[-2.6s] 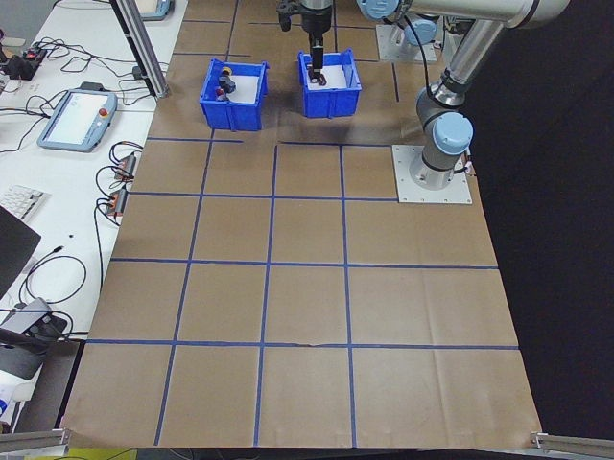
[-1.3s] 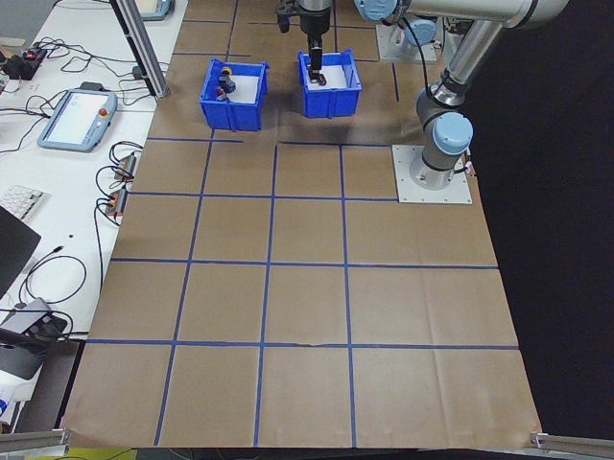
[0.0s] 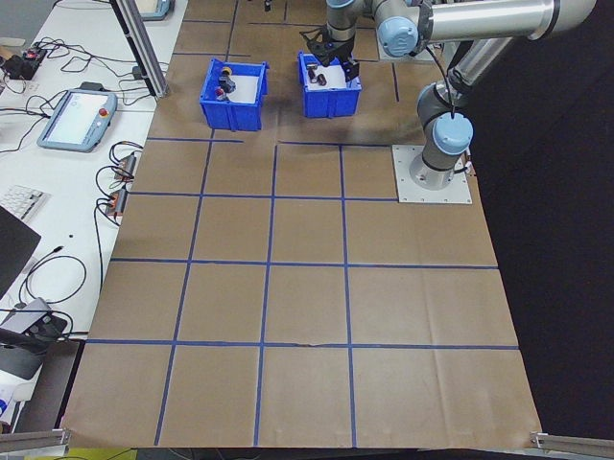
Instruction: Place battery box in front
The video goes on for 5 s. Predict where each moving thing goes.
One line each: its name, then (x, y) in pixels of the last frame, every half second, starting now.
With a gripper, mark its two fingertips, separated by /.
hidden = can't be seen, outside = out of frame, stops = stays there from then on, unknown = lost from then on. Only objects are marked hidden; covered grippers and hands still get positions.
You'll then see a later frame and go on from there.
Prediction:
blue bin with push buttons: (235, 95) (235, 95) (235, 95) (235, 95) (234, 93) (231, 89) (228, 85) (226, 48) (236, 14) (260, 3) (276, 1)
blue bin with batteries: (329, 84) (329, 84) (329, 84) (329, 84) (329, 84) (329, 84) (329, 84) (326, 84) (320, 86) (311, 90) (280, 100)
robot's left gripper: (343, 80)/(330, 60) (365, 79)/(342, 75) (370, 78)/(347, 80) (368, 78)/(345, 82) (365, 78)/(343, 82) (364, 78)/(342, 81) (360, 77)/(339, 79) (348, 75)/(347, 75) (347, 63)/(347, 63) (338, 72)/(338, 72) (310, 87)/(310, 87)
robot's right gripper: (269, 9)/outside (265, 38)/(243, 31) (274, 67)/(250, 63) (276, 85)/(253, 82) (269, 98)/(258, 96) (262, 94)/(262, 94) (253, 78)/(252, 78) (244, 36)/(244, 36) outside outside outside

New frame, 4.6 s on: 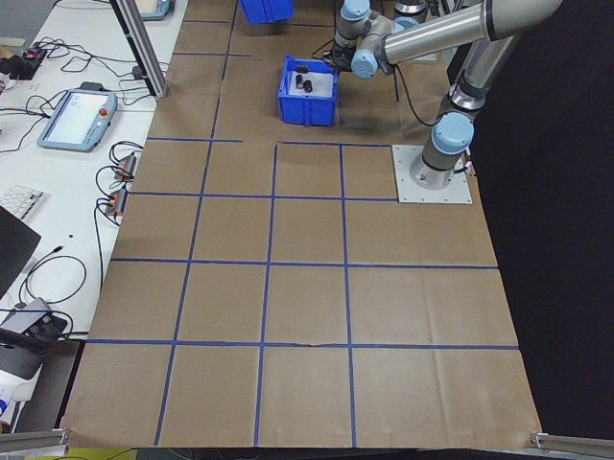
blue bin with push buttons: (266, 0) (280, 1) (294, 5) (309, 10) (313, 22) (315, 36) (317, 50) (317, 63) (317, 76) stops
blue bin with batteries: (309, 91) (270, 103) (244, 103) (228, 94) stops
robot's left gripper: (333, 76)/(333, 76) (302, 89)/(302, 89) (272, 86)/(272, 86) (253, 72)/(253, 72) (256, 68)/(239, 62) (259, 77)/(235, 69) (271, 72)/(248, 61) (292, 75)/(272, 60) (297, 76)/(291, 55) (308, 76)/(310, 60) (310, 76)/(313, 60)
robot's right gripper: outside outside outside outside (338, 6)/(338, 6) (341, 17)/(341, 17) (340, 38)/(340, 38) (341, 60)/(341, 60) (342, 69)/(338, 68) (352, 70)/(330, 67) (349, 55)/(327, 51)

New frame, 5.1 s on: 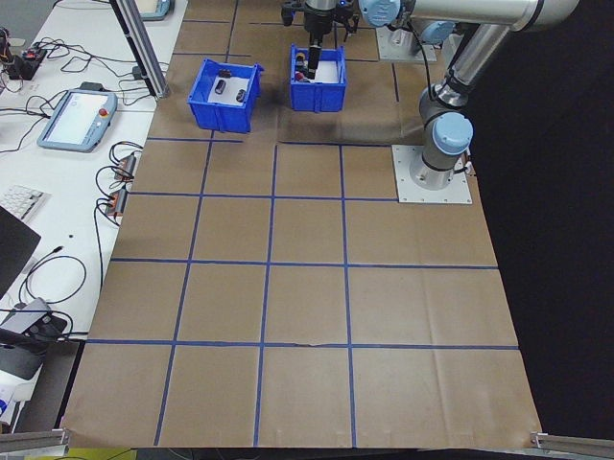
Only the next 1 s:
robot's right gripper: (347, 51)/(325, 46) (329, 17)/(311, 7) outside

